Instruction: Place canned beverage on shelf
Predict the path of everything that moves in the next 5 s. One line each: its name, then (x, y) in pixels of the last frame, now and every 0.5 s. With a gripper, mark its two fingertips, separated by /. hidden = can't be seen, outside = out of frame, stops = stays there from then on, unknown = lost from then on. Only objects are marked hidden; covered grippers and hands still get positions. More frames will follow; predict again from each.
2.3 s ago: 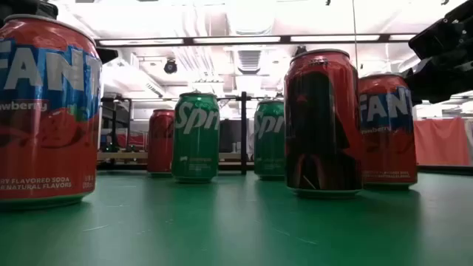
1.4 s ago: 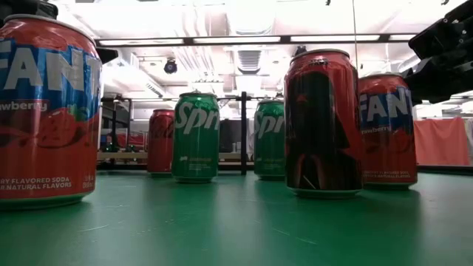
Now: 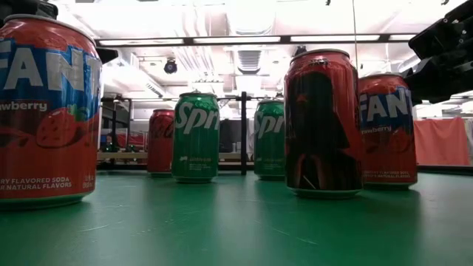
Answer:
robot's left gripper: (116, 56)/(116, 56) (116, 56)/(116, 56) outside (151, 19)/(151, 19) outside outside outside outside outside (122, 10)/(122, 10) outside
robot's right gripper: (385, 108)/(383, 108) (385, 108)/(383, 108) (366, 36)/(365, 37) (353, 43)/(353, 44) (356, 27)/(356, 29) (341, 11)/(341, 13) (308, 36)/(309, 37) (314, 56)/(315, 56) (346, 61)/(347, 61) (344, 62)/(347, 63) (338, 65)/(360, 72)

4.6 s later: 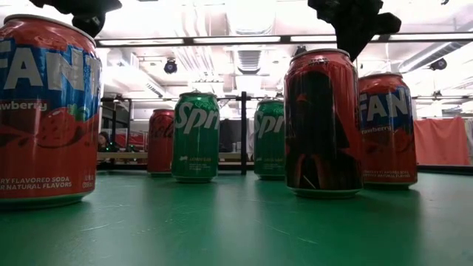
silver and red beverage can: hidden hidden hidden hidden hidden (341, 66) (258, 27) (185, 10) (172, 54) (182, 84) (197, 110)
robot's left gripper: (122, 7)/(122, 7) outside outside outside outside outside outside outside outside outside outside
robot's right gripper: (342, 62)/(348, 64) (338, 72)/(361, 78) (342, 102)/(364, 102) (348, 118)/(367, 114) (350, 118)/(365, 115) (336, 64)/(352, 68) (255, 0)/(269, 10) outside/(206, 7) (174, 47)/(190, 51) (184, 82)/(198, 83) (202, 97)/(214, 97)

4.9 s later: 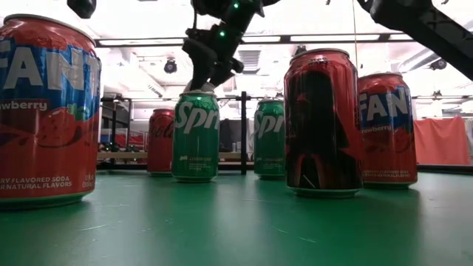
silver and red beverage can: (194, 108) (209, 116) (209, 116) (211, 118) (215, 124) stops
robot's right gripper: (197, 93)/(209, 94) (209, 101)/(220, 102) (209, 101)/(219, 102) (210, 104)/(220, 104) (214, 114)/(224, 113) (208, 112)/(220, 111) (205, 110)/(218, 110) (202, 103)/(216, 104) (201, 76)/(215, 80) (195, 62)/(209, 67) (194, 60)/(208, 66)

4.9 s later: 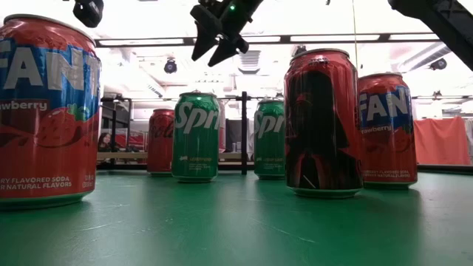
robot's right gripper: (194, 60)/(208, 66) (195, 63)/(208, 68) (201, 66)/(203, 67) (209, 73)/(209, 73) (220, 84)/(220, 84) (219, 101)/(219, 101) (216, 102)/(216, 102) (213, 98)/(213, 98) (201, 87)/(201, 87) (200, 94)/(200, 94) (195, 97)/(195, 97)

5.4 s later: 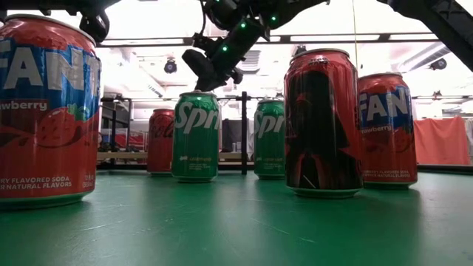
robot's right gripper: (194, 96)/(194, 96) (194, 97)/(194, 97) (192, 93)/(192, 93) (199, 104)/(199, 104) (195, 102)/(195, 102) (196, 95)/(196, 95) (203, 95)/(203, 95) (194, 100)/(194, 100) (187, 99)/(187, 99) (188, 93)/(188, 93) (204, 95)/(204, 95)

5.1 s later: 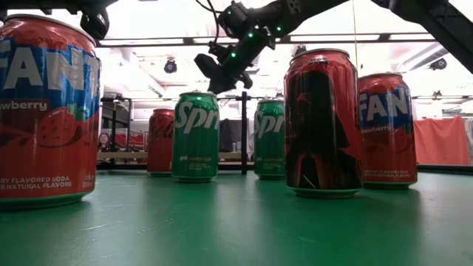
silver and red beverage can: hidden hidden hidden (184, 126) (184, 126) (184, 126) (180, 126) (172, 126) (166, 126) (162, 126) (158, 126)
robot's right gripper: (206, 97)/(206, 97) (208, 104)/(208, 104) (202, 102)/(202, 102) (199, 100)/(199, 100) (203, 106)/(203, 106) (186, 107)/(186, 107) (187, 109)/(187, 109) (181, 110)/(181, 110) (180, 108)/(180, 108) (175, 113)/(176, 113) (162, 101)/(162, 101)

